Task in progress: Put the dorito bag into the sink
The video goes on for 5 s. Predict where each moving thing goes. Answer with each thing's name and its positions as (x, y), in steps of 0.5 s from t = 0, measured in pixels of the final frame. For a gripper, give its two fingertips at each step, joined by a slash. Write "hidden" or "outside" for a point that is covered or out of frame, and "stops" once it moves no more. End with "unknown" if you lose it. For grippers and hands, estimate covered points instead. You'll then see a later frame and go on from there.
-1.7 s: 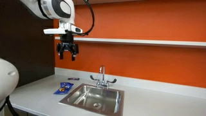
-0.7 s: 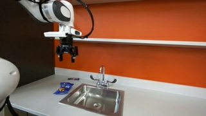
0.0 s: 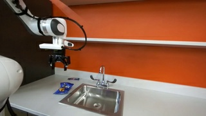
gripper: (66, 70)/(54, 69) (67, 77)/(56, 76) (69, 81)/(59, 80) (68, 85)/(59, 84) (67, 87)/(58, 86) (67, 88)/(57, 87) (66, 89)/(57, 88) (66, 89)/(57, 88) (64, 90)/(60, 89) (62, 90)/(62, 90) (63, 89)/(63, 89)

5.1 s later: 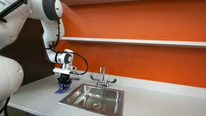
blue Doritos bag: (64, 87) (65, 82) (73, 82) (80, 82) (89, 84) (93, 89) (93, 95) (93, 100) (93, 103) stops
gripper: (64, 88)/(63, 88) (65, 83)/(65, 83) (69, 81)/(69, 81) (80, 83)/(80, 83) (88, 85)/(88, 85) (92, 89)/(92, 89) (92, 96)/(92, 96) (91, 101)/(91, 101) (90, 105)/(90, 105) (91, 107)/(91, 107) (91, 108)/(91, 108)

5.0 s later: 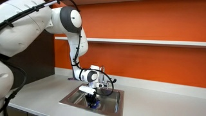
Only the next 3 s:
gripper: (91, 108)/(91, 108) (91, 109)/(90, 108) (94, 106)/(89, 103) (96, 97)/(88, 94) (92, 93)/(83, 90) (80, 88)/(71, 86) (73, 84)/(62, 83)

